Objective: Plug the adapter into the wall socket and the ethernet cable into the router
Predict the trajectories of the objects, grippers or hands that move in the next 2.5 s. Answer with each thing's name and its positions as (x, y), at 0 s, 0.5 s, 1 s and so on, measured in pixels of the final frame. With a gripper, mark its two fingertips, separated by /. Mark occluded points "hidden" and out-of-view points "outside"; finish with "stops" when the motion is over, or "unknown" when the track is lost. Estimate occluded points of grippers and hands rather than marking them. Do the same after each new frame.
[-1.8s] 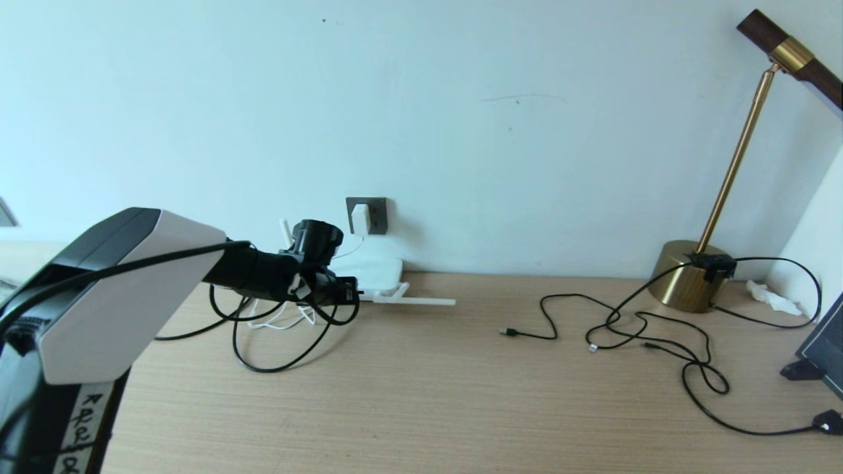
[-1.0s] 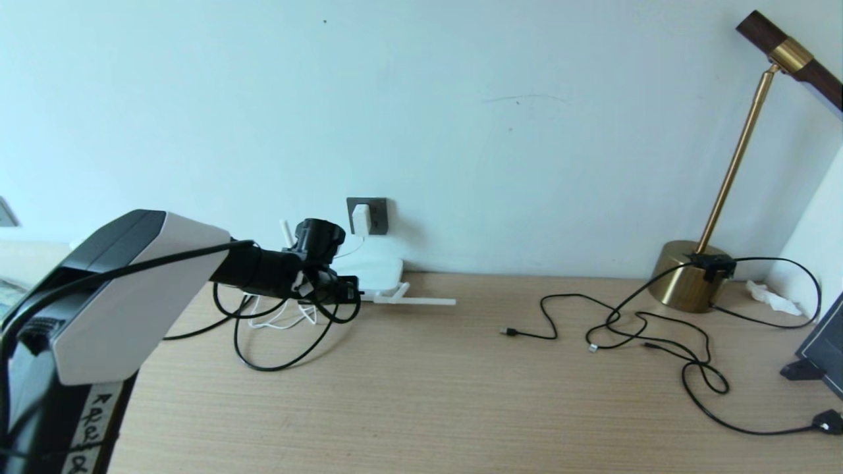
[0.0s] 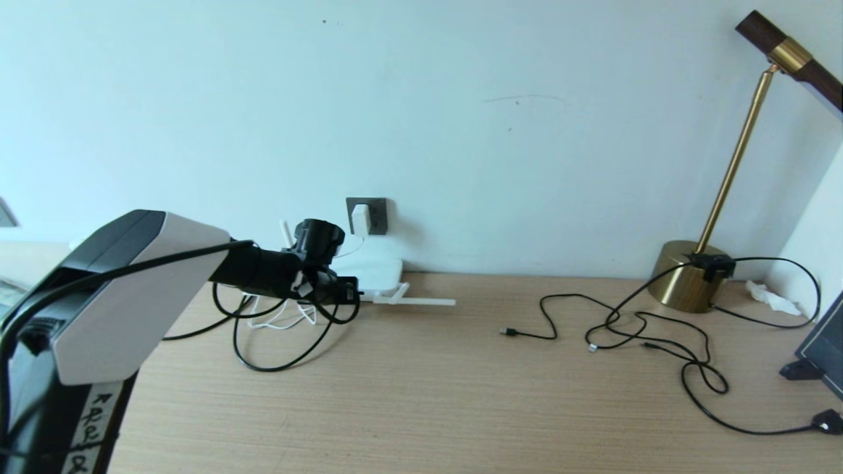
black robot gripper: (336, 294)/(350, 295) (332, 294)/(353, 295) (332, 284)/(356, 286) (332, 275)/(359, 277) (217, 261)/(258, 261) outside

